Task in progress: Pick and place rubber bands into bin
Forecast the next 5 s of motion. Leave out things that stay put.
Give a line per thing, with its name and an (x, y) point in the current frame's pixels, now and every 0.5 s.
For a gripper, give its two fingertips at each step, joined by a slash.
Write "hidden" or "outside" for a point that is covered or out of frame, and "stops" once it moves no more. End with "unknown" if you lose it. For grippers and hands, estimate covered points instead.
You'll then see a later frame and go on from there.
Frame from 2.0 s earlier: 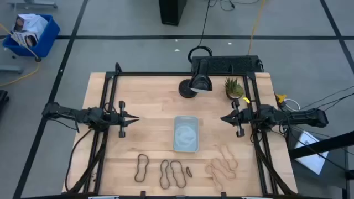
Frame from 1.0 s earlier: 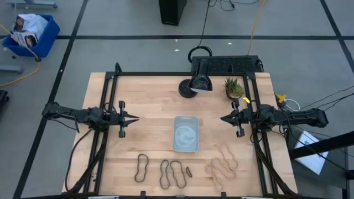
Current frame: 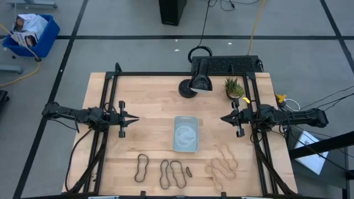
robot's left gripper: (139, 118)/(139, 120) (139, 118)/(139, 120) (139, 118)/(139, 120) (139, 118)/(139, 120) (139, 118)/(139, 120) (139, 118)/(139, 120) (138, 116)/(138, 118) (139, 116)/(139, 118) (137, 111)/(138, 113) stops
robot's right gripper: (220, 120)/(220, 120) (220, 120)/(220, 120) (220, 120)/(220, 120) (220, 120)/(220, 120) (220, 120)/(220, 120) (220, 120)/(220, 120) (220, 120)/(220, 120) (220, 120)/(220, 120) (220, 130)/(220, 127) (224, 149)/(223, 144) (227, 151)/(227, 146)

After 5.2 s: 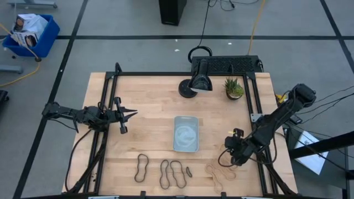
tan rubber band: (228, 157) (228, 157) (228, 157) (227, 157) (227, 157) (227, 155) (217, 141) (200, 133) (188, 134) (186, 136) (185, 137)
robot's right gripper: (227, 151)/(228, 147) (231, 150)/(232, 146) (229, 153)/(230, 149) (229, 154)/(230, 149) (230, 151)/(231, 149) (227, 145)/(227, 145) (218, 132)/(218, 132) (202, 125)/(202, 125) (188, 127)/(188, 127) (187, 129)/(187, 127) (193, 128)/(194, 121)

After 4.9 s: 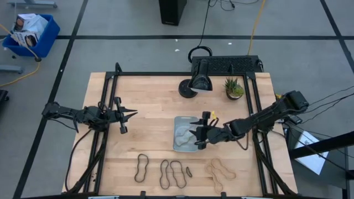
tan rubber band: (223, 169) (223, 169) (223, 169) (223, 169) (223, 169) (223, 169) (222, 167) (221, 165) (216, 146) (214, 140) (202, 138)
robot's right gripper: (189, 129)/(190, 122) (208, 135)/(209, 128) (217, 142)/(217, 142) (218, 154)/(218, 154) (217, 161)/(217, 159) (217, 162)/(216, 154) (216, 160)/(215, 156) (212, 154)/(212, 154) (213, 140)/(213, 140) (212, 135)/(212, 135) (196, 128)/(196, 128)

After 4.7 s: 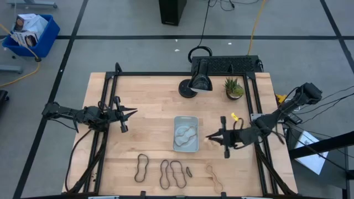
tan rubber band: (210, 143) (198, 136) (190, 133) (187, 135) stops
robot's left gripper: (137, 109)/(138, 111) (137, 107)/(137, 109) (137, 107)/(137, 109) (137, 107)/(137, 109) (136, 106)/(137, 108) (136, 106)/(137, 108) (136, 109)/(137, 111) (139, 120)/(139, 121) (148, 137)/(148, 137) (146, 145)/(146, 149) (146, 148)/(145, 160)
robot's right gripper: (205, 137)/(205, 137) (192, 127)/(192, 127) (188, 127)/(188, 126) (188, 130)/(188, 123) (198, 129)/(198, 128) (214, 125)/(214, 124) (218, 122)/(218, 122) stops

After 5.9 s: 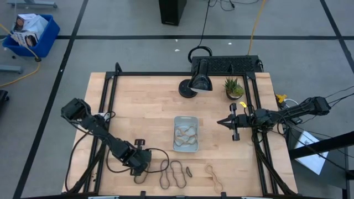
black rubber band: (142, 169) (142, 164) (139, 151) (133, 145) (130, 146) (147, 142) (169, 137) (188, 133) stops
robot's left gripper: (145, 159)/(145, 159) (146, 152)/(146, 152) (139, 145)/(139, 145) (131, 137)/(131, 137) (127, 137)/(127, 137) (144, 132)/(144, 132) (174, 122)/(174, 122) (188, 123)/(188, 123) (186, 128)/(186, 128) (187, 128)/(187, 132) (188, 125)/(188, 135)

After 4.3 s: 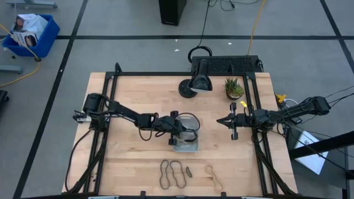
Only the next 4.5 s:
robot's left gripper: (186, 129)/(186, 130) (187, 126)/(187, 134) (190, 129)/(188, 140) (163, 138)/(163, 139) (139, 128)/(139, 128) (139, 135)/(139, 135) (139, 132)/(139, 132) (142, 125)/(142, 126) stops
robot's right gripper: (217, 121)/(217, 121) (216, 121)/(216, 121) (216, 121)/(216, 121) (216, 121)/(216, 121) (217, 121)/(216, 120) (217, 120)/(217, 120) (216, 122)/(216, 121) (214, 127)/(214, 126) (206, 145)/(206, 141) (206, 168)/(205, 163)

